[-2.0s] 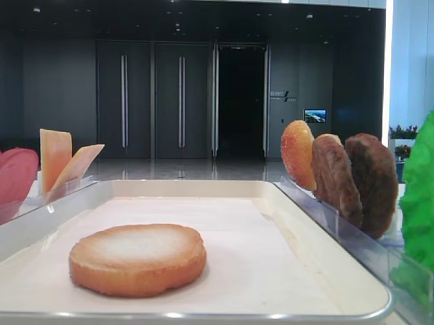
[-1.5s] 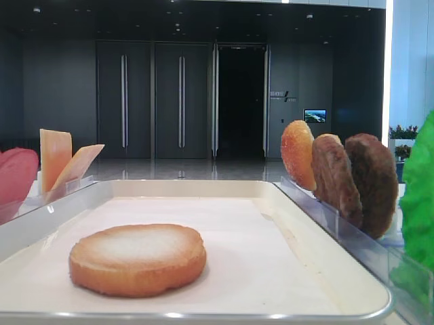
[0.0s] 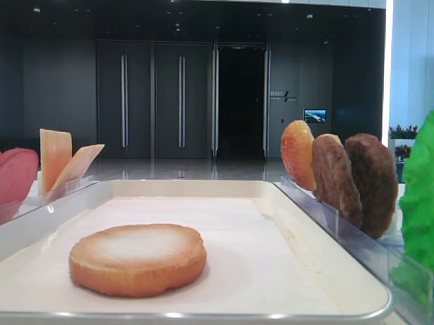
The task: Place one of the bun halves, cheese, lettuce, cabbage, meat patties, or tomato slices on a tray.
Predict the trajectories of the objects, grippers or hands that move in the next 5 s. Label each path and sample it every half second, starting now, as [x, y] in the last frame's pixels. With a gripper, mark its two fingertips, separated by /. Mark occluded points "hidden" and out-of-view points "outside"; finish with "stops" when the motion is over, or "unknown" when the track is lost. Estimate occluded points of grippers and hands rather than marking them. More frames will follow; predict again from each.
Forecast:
green lettuce leaf: [424, 192] [424, 192] [424, 192] [424, 192] [424, 192] [424, 192] [424, 192] [425, 182] [399, 133] [250, 49] [95, 69]

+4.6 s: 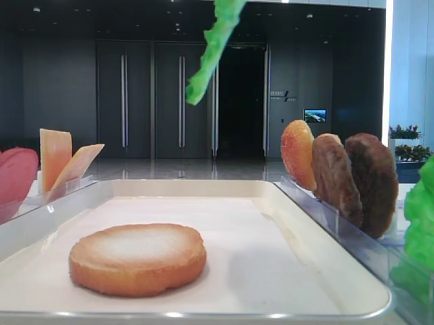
green lettuce leaf: [220, 32] [63, 78] [43, 144] [71, 177] [95, 204] [108, 226] [118, 242] stops
robot's right gripper: outside [106, 9]/[113, 19] [82, 81]/[88, 89] [99, 127]/[105, 134] [124, 147]/[130, 153] [139, 150]/[178, 181] [207, 122]/[248, 145] [339, 76]/[378, 89] outside outside outside

